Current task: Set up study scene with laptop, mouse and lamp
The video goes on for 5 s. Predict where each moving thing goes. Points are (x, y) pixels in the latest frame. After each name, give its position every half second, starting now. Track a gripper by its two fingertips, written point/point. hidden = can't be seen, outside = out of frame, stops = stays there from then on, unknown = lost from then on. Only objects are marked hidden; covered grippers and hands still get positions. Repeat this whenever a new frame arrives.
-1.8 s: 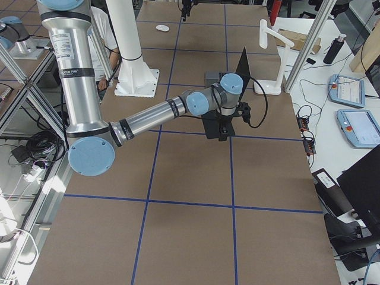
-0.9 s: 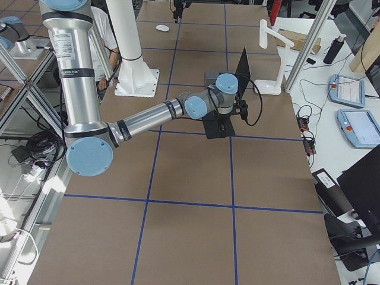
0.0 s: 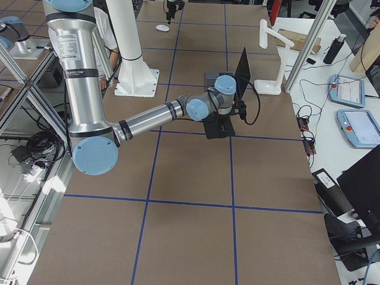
white computer mouse: (163, 28) (163, 28) (163, 28) (163, 28) (163, 28) (163, 28) (163, 28) (163, 28) (163, 28) (164, 31) (167, 36)
robot's left gripper: (173, 19)/(169, 24) (170, 22)/(166, 28) (168, 24)/(164, 29) (167, 26)/(163, 31) (167, 24)/(163, 29) (166, 25)/(163, 30) (166, 25)/(162, 31) (165, 26)/(162, 31) (165, 27)/(162, 30) (164, 29)/(162, 31) (167, 35)/(165, 37)

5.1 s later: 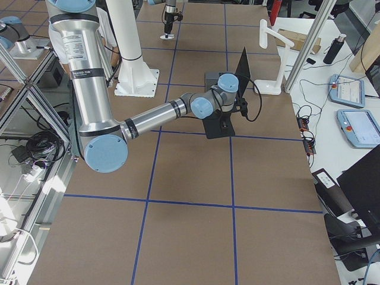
white computer mouse: (167, 37) (175, 43) (183, 52) (192, 65) (200, 80) (207, 93) (210, 100) (213, 107) (213, 110) (214, 112) hidden
robot's left gripper: (169, 37)/(167, 38) (176, 42)/(174, 43) (185, 52)/(183, 54) (194, 66)/(193, 69) (204, 83)/(203, 87) (213, 96)/(214, 101) (218, 102)/(219, 108) (215, 106)/(215, 112) (212, 109)/(213, 115) stops
robot's right gripper: (220, 120)/(222, 134) (220, 121)/(223, 136) (222, 126)/(225, 141) (223, 128)/(226, 143) (226, 132)/(228, 147) (226, 135)/(227, 150) stops

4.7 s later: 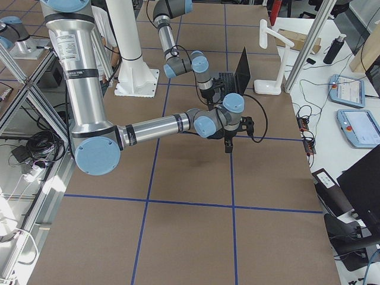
robot's left gripper: (213, 107)/(214, 116) (216, 104)/(217, 114) (217, 85)/(218, 93) (222, 58)/(221, 64) (222, 32)/(219, 37) (221, 10)/(218, 16) outside/(219, 2) outside outside outside outside
robot's right gripper: (226, 136)/(228, 152) (226, 135)/(228, 151) (228, 135)/(230, 151) (230, 136)/(232, 152) (229, 137)/(230, 153) (222, 144)/(223, 161) (213, 154)/(213, 172) (209, 159)/(208, 177) (207, 160)/(206, 178) (207, 168)/(208, 187) (211, 169)/(212, 188)

